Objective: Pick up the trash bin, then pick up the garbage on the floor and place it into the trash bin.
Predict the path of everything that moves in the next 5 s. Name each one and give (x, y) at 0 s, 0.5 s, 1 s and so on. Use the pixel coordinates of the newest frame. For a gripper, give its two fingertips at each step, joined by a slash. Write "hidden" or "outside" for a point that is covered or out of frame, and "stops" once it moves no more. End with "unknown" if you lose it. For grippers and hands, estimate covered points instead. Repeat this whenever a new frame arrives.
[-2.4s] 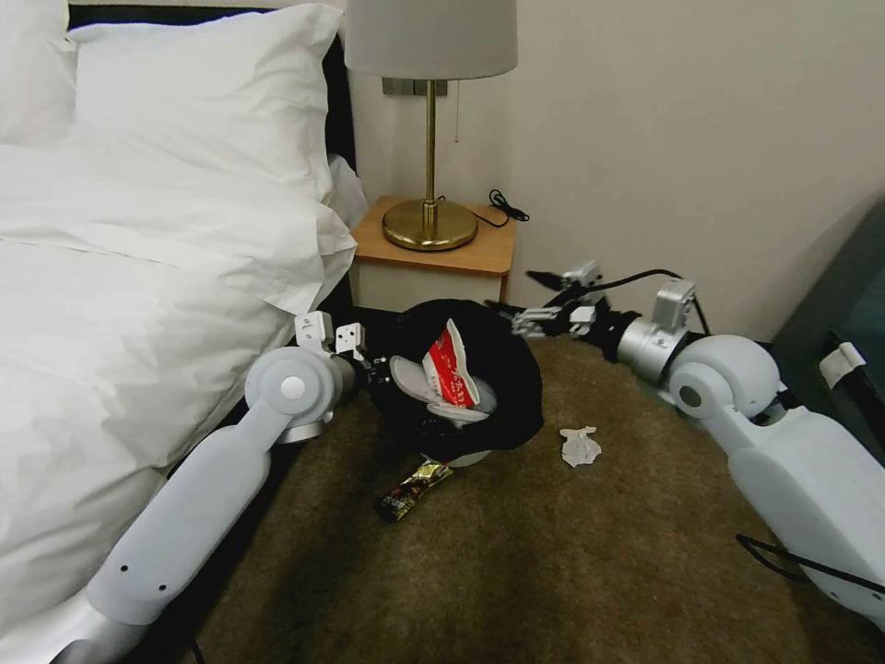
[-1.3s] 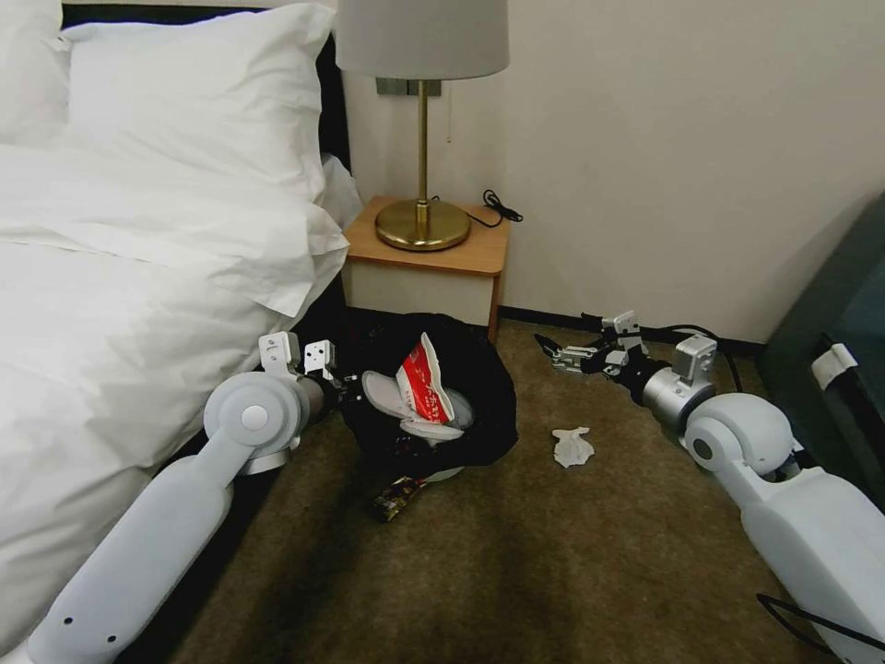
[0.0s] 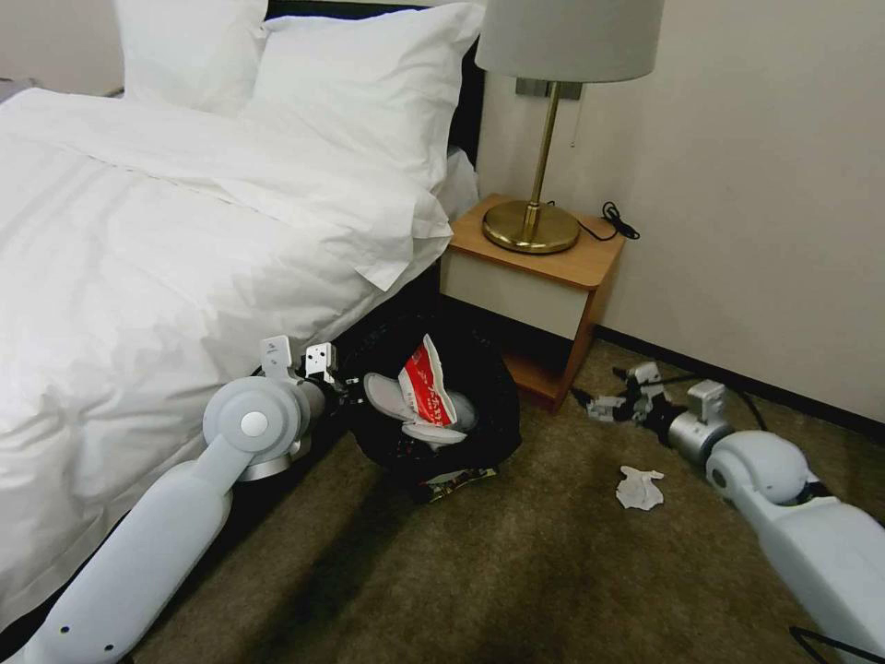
trash bin with black liner: (434, 398) (442, 390) (452, 378) (445, 372) (443, 367) (447, 366) (452, 368) (456, 367) (454, 370) (444, 380) (433, 390)
gold snack wrapper: (456, 481) (456, 480) (455, 479) (455, 479) (454, 479) (454, 479) (455, 476) (457, 468) (487, 444) (553, 395) (619, 346)
robot's left gripper: (363, 388)/(363, 388) (370, 377)/(370, 377) (377, 368)/(377, 368) (365, 358)/(366, 358) (367, 357)/(368, 357) (369, 357)/(370, 356) (373, 358)/(374, 358) (377, 358)/(378, 358) (377, 356)/(378, 356) (372, 356)/(372, 356) (356, 373)/(357, 373)
robot's right gripper: (616, 375)/(573, 393) (581, 432)/(549, 458) (551, 458)/(525, 491) (504, 462)/(476, 492) (478, 460)/(452, 491) (483, 464)/(460, 498) (480, 463)/(462, 486) (470, 473)/(466, 479) (484, 464)/(484, 464) (577, 448)/(577, 448) (625, 379)/(624, 379)

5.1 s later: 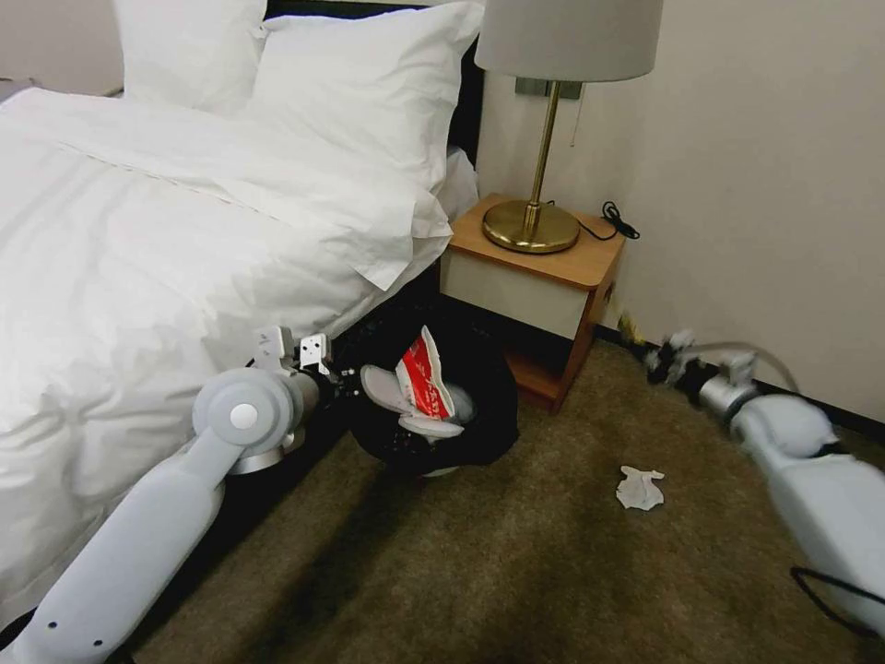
trash bin with black liner: (431, 391) (451, 416) (455, 412) (460, 408) (458, 406) (451, 411) (441, 418) (437, 423) (432, 428) (417, 425) (399, 421)
gold snack wrapper: (632, 336) (589, 232) (529, 298) (470, 363) (450, 377) (444, 383) (436, 391) (433, 398) (431, 405) (415, 403) (397, 398)
crumpled white tissue: (639, 488) (639, 488) (639, 488) (639, 488) (639, 488) (639, 488) (631, 485) (611, 476) (592, 468) (557, 458) (519, 448)
robot's left gripper: (360, 380)/(360, 380) (379, 402)/(380, 402) (387, 398)/(388, 398) (390, 392)/(391, 392) (387, 389)/(388, 389) (374, 397)/(374, 397) (369, 405)/(369, 405) (366, 415)/(366, 414) (362, 416)/(362, 416) (360, 418)/(360, 418) (334, 405)/(334, 405)
robot's right gripper: (633, 343)/(632, 343) (580, 261)/(580, 261) (487, 313)/(487, 313) (478, 350)/(472, 353) (504, 327)/(473, 343) (579, 303)/(530, 316) (654, 333)/(596, 348) (678, 354)/(615, 365) (706, 362)/(639, 373) (723, 381)/(654, 391) (712, 386)/(646, 395)

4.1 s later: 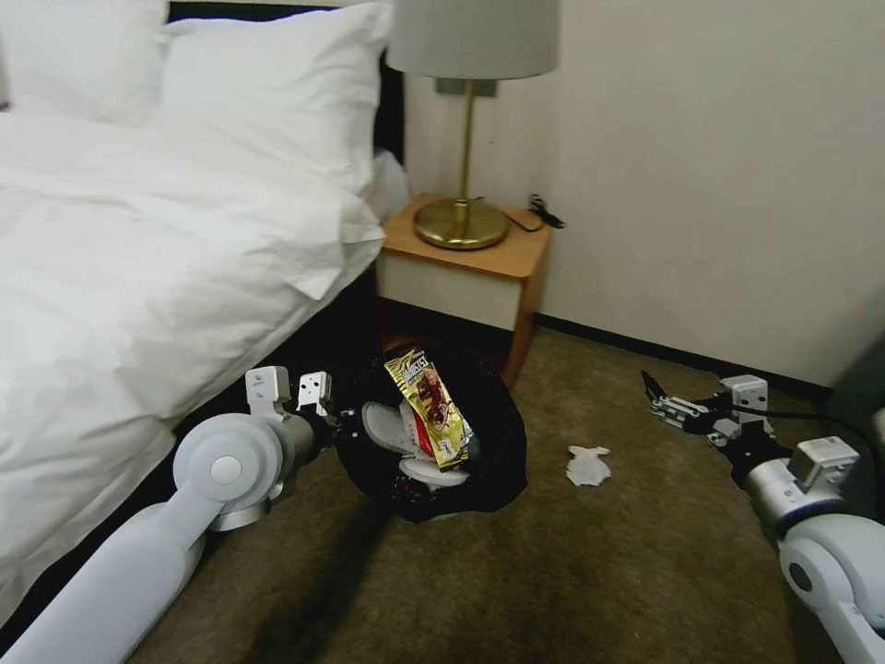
trash bin with black liner: (431, 429) (413, 424) (395, 420) (374, 437) (357, 450) (342, 461) (338, 462) (338, 461) stops
gold snack wrapper: (430, 407) (412, 402) (394, 397) (372, 413) (357, 427) (340, 435) stops
crumpled white tissue: (588, 466) (549, 456) (511, 446) (503, 444) (504, 455) (505, 467) (508, 485) (511, 503) stops
robot's left gripper: (361, 418)/(362, 418) (358, 416)/(358, 416) (327, 407)/(327, 407) (298, 429)/(299, 429) (283, 445)/(283, 445) (263, 460)/(263, 460) (259, 461)/(260, 460) (258, 459)/(259, 459) (260, 451)/(261, 451) (256, 450)/(256, 449) (263, 451)/(263, 451)
robot's right gripper: (714, 366)/(646, 376) (718, 383)/(651, 393) (711, 387)/(645, 396) (694, 392)/(631, 401) (673, 393)/(612, 404) (659, 395)/(601, 406) (643, 399)/(587, 412) (635, 407)/(582, 420) (613, 423)/(573, 438) (568, 462)/(544, 488) (543, 467)/(523, 495)

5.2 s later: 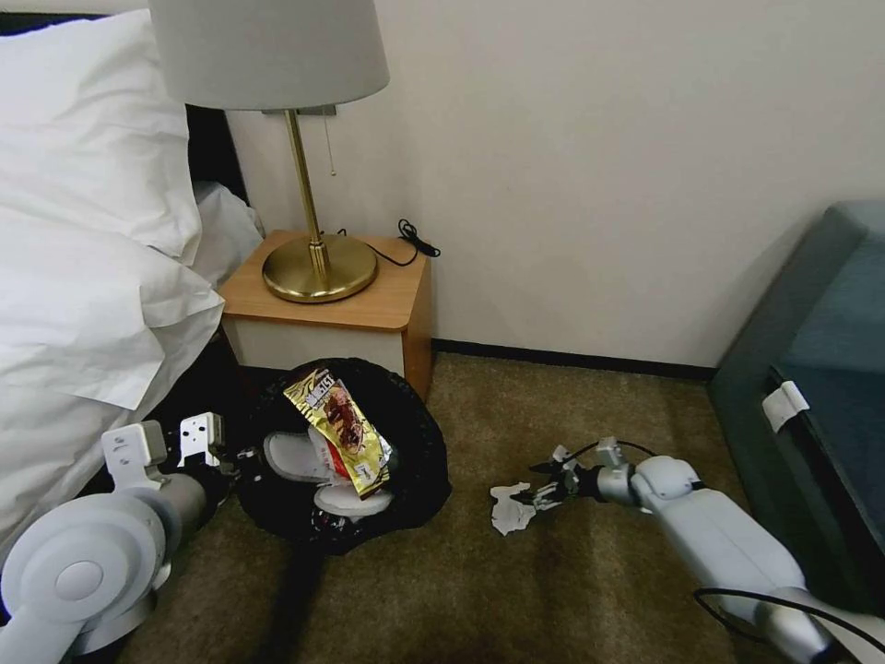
trash bin with black liner: (343, 455) (348, 454) (350, 452) (353, 451) (357, 455) (373, 467) (392, 457) (413, 452) (433, 448) (443, 448) (442, 447)
gold snack wrapper: (340, 430) (344, 429) (345, 427) (350, 427) (355, 431) (371, 444) (390, 432) (409, 425) (429, 420) stops
crumpled white tissue: (512, 509) (512, 509) (512, 509) (508, 510) (521, 496) (553, 437) (557, 342) (528, 295) (493, 329) (466, 380) (458, 428)
robot's left gripper: (263, 451)/(264, 451) (267, 451)/(268, 451) (270, 447)/(270, 447) (276, 446)/(277, 446) (277, 448)/(278, 447) (296, 464)/(297, 464) (321, 447)/(322, 446) (341, 435)/(342, 435) (361, 433)/(362, 432) (370, 431)/(371, 431) (369, 428)/(370, 428)
robot's right gripper: (532, 471)/(512, 498) (527, 484)/(504, 510) (525, 489)/(502, 516) (513, 496)/(502, 508) (521, 492)/(521, 492) (562, 429)/(562, 429) (578, 331)/(578, 332) (524, 268)/(524, 268) (504, 315)/(504, 315) (464, 376)/(463, 376) (457, 370)/(450, 401)

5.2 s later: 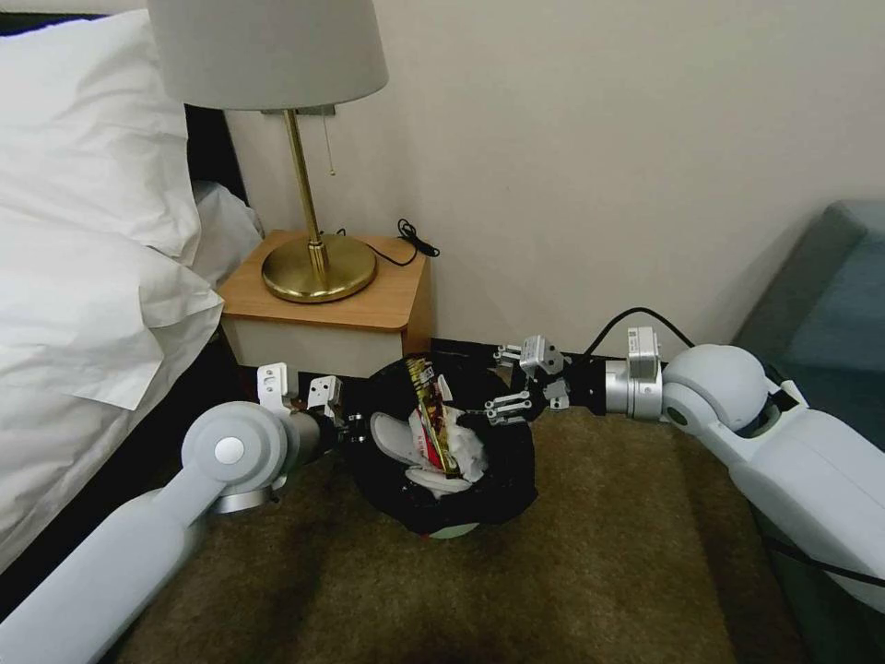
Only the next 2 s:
trash bin with black liner: (441, 445) (434, 445) (412, 457) (402, 459) (394, 476)
gold snack wrapper: (433, 416) (430, 418) (410, 433) (402, 436) (396, 452)
crumpled white tissue: (460, 448) (467, 450) (449, 461) (442, 461) (436, 479)
robot's left gripper: (370, 427)/(370, 427) (362, 428)/(362, 428) (342, 441)/(343, 441) (327, 444)/(328, 444) (318, 460)/(319, 460)
robot's right gripper: (462, 360)/(451, 405) (507, 306)/(478, 358) (568, 305)/(515, 322) (633, 345)/(571, 355) (673, 382)/(602, 389)

